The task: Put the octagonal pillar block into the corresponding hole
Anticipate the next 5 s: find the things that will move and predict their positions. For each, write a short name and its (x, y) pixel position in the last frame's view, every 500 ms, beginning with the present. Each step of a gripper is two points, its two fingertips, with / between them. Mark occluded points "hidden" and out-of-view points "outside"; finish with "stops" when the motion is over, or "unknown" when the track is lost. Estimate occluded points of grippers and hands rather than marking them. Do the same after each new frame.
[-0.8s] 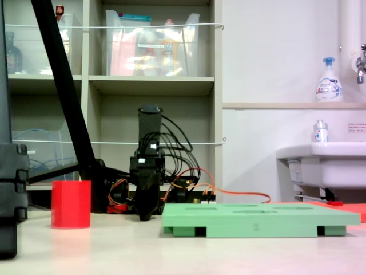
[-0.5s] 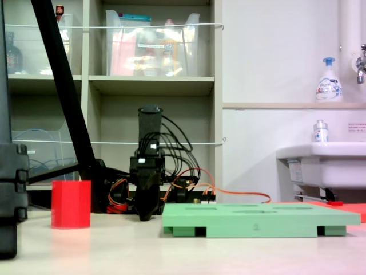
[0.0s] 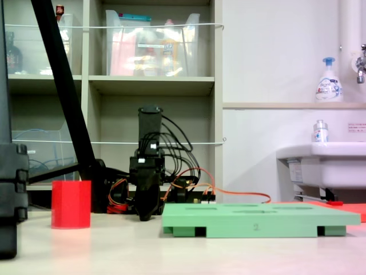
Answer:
red octagonal pillar block: (71, 205) (71, 205) (71, 205) (71, 205) (71, 205) (71, 205) (72, 203) (74, 202) (85, 185) (151, 153) (210, 154)
gripper: (152, 246)/(152, 230) (131, 245)/(135, 231) (130, 201)/(137, 196) (123, 165)/(133, 161) (110, 168)/(114, 170) (106, 180)/(102, 194) (106, 188)/(102, 201) (107, 187)/(103, 201) (111, 178)/(115, 186) (136, 153)/(165, 149) (179, 156)/(219, 155)

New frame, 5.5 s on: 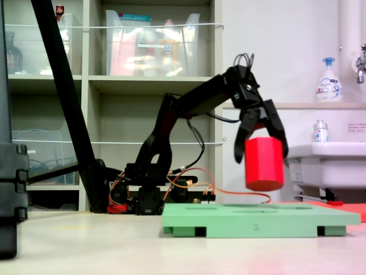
red octagonal pillar block: (264, 164) (275, 172) (285, 181) (292, 189) (293, 196) (294, 203) stops
gripper: (223, 170)/(263, 166) (237, 180)/(276, 176) (250, 192)/(288, 187) (254, 198)/(292, 192) (253, 204)/(293, 199) (244, 198)/(306, 184) (235, 145)/(284, 130) (169, 100)/(199, 67) (150, 158)/(159, 133) (150, 245)/(150, 228) (151, 246)/(150, 230)

